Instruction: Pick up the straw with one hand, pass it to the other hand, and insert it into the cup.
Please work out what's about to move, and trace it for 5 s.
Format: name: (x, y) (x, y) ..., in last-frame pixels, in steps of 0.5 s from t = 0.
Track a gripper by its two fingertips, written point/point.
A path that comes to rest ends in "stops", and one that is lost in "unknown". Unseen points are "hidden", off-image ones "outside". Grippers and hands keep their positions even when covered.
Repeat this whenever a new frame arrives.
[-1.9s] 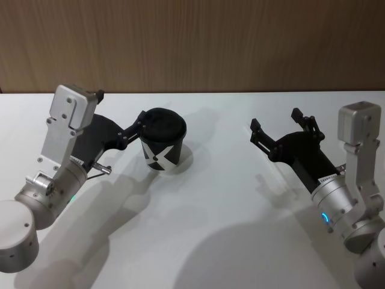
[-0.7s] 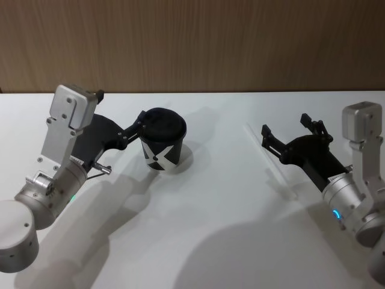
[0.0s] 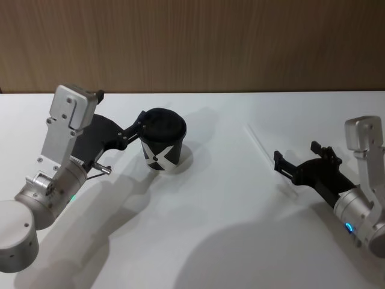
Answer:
white straw: (271, 161) (271, 161) (271, 161) (271, 161) (271, 161) (271, 161) (271, 162) (270, 163) (272, 157) (270, 118) (244, 80)
robot's right gripper: (277, 154)/(313, 144) (278, 166)/(314, 156) (276, 174)/(310, 161) (272, 178)/(305, 165) (273, 179)/(302, 167) (279, 180)/(293, 174) (283, 182)/(289, 180) (285, 184)/(288, 183) (288, 176)/(290, 176) (287, 141)/(288, 141) (270, 105)/(271, 104)

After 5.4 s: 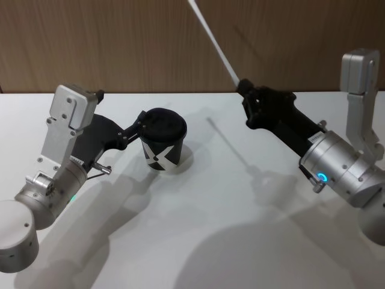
white straw: (220, 51) (194, 46) (180, 45) (176, 46) stops
robot's left gripper: (102, 92)/(142, 113) (102, 92)/(142, 113) (102, 92)/(142, 113) (107, 73)/(149, 95) (105, 46)/(148, 64) (101, 34)/(142, 45) (113, 31)/(148, 35) (128, 27)/(157, 27) (143, 21)/(170, 22) (151, 11)/(177, 12) (156, 8)/(180, 8)
robot's right gripper: (241, 83)/(243, 83) (213, 74)/(214, 73) (201, 74)/(202, 73) (198, 75)/(199, 74) stops

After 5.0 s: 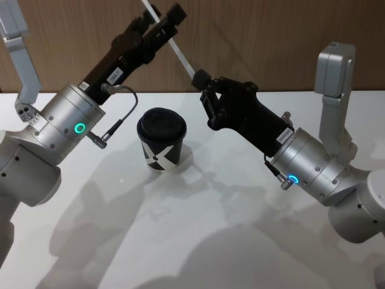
white straw: (174, 46) (174, 46) (173, 47) (170, 47) (166, 46) (161, 45) (161, 50) (163, 59) (163, 62) (163, 64) (163, 65)
robot's left gripper: (156, 8)/(180, 8) (164, 5)/(179, 5) (166, 5)/(170, 5) (162, 5)/(163, 5) (156, 3)/(157, 3) (155, 3)/(156, 3) (162, 16)/(163, 16) (170, 36)/(172, 36) (171, 44)/(172, 45) (172, 43)/(173, 44) (170, 46)/(172, 47)
robot's right gripper: (196, 75)/(198, 74) (196, 75)/(198, 74) (196, 75)/(198, 74) (196, 75)/(198, 74) (194, 76)/(199, 73) (183, 80)/(204, 65) (177, 85)/(211, 62) stops

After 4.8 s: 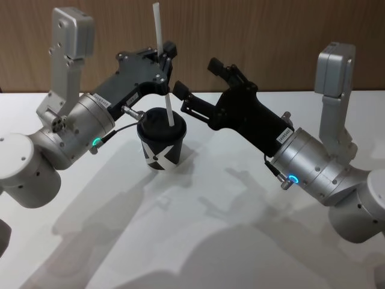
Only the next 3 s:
white straw: (163, 64) (162, 67) (163, 69) (164, 77) (168, 99) (170, 115) (169, 119)
robot's left gripper: (171, 45)/(172, 46) (170, 47)/(172, 48) (172, 49)/(173, 50) (171, 56)/(173, 56) (171, 61)/(178, 65) (162, 60)/(184, 72) (145, 69)/(181, 87)

